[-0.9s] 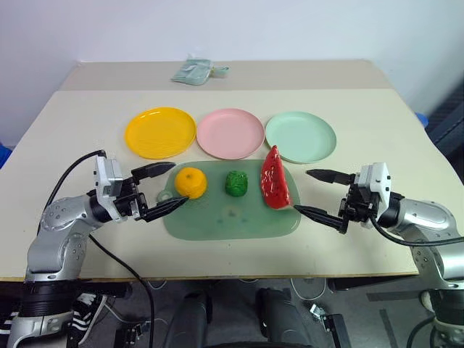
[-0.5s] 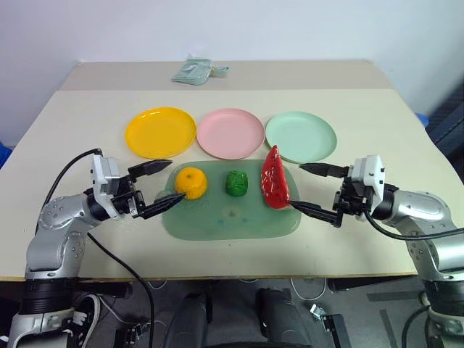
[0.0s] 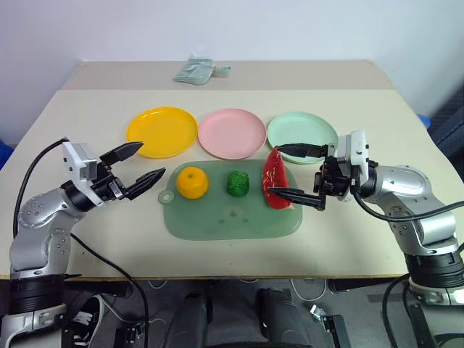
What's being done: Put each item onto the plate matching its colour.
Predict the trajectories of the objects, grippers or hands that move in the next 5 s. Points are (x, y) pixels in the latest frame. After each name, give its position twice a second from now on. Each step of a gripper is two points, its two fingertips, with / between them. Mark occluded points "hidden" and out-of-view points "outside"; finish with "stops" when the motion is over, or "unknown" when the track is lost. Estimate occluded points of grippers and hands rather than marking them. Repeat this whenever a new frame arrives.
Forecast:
orange: (191, 183) (191, 183) (192, 180) (166, 139) (153, 123) (162, 130) (153, 139) (148, 144) stops
green toy vegetable: (236, 183) (236, 183) (236, 183) (236, 183) (236, 183) (236, 183) (236, 183) (236, 183) (236, 183) (243, 173) (259, 147)
left gripper: (144, 143)/(165, 168) (171, 154)/(189, 178) (184, 162)/(200, 184) (159, 131)/(179, 142) (140, 112)/(166, 115) (144, 101)/(173, 109) (173, 130)/(191, 151) (185, 153)/(197, 182) (178, 161)/(189, 192) (177, 164)/(188, 194) (180, 158)/(194, 187)
right gripper: (276, 148)/(268, 189) (271, 141)/(261, 184) (270, 138)/(259, 182) (270, 123)/(254, 163) (271, 113)/(251, 148) (270, 116)/(251, 152) (264, 130)/(250, 167) (250, 145)/(241, 181) (230, 156)/(223, 191) (235, 157)/(227, 183) (254, 135)/(245, 155)

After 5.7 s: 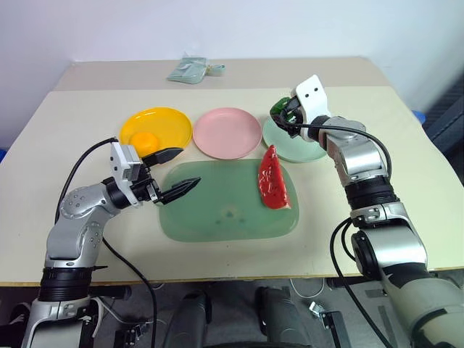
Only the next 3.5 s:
green toy vegetable: (282, 111) (286, 125) (288, 137) (288, 137) (287, 138) (286, 138) hidden hidden
red watermelon slice: (271, 180) (271, 180) (271, 180) (270, 180) (268, 181) (263, 172) (244, 133) (227, 121)
left gripper: (184, 149)/(201, 178) (184, 149)/(201, 177) (184, 149)/(201, 176) (185, 150)/(202, 177) (186, 150)/(203, 179) (185, 152)/(200, 182) (170, 131)/(191, 157) (152, 130)/(178, 151)
right gripper: (281, 104)/(271, 116) (287, 115)/(275, 128) (290, 127)/(277, 142) (281, 139)/(267, 158) (272, 151)/(258, 174) (262, 155)/(253, 174) (245, 120)/(241, 133) (229, 112)/(225, 123)

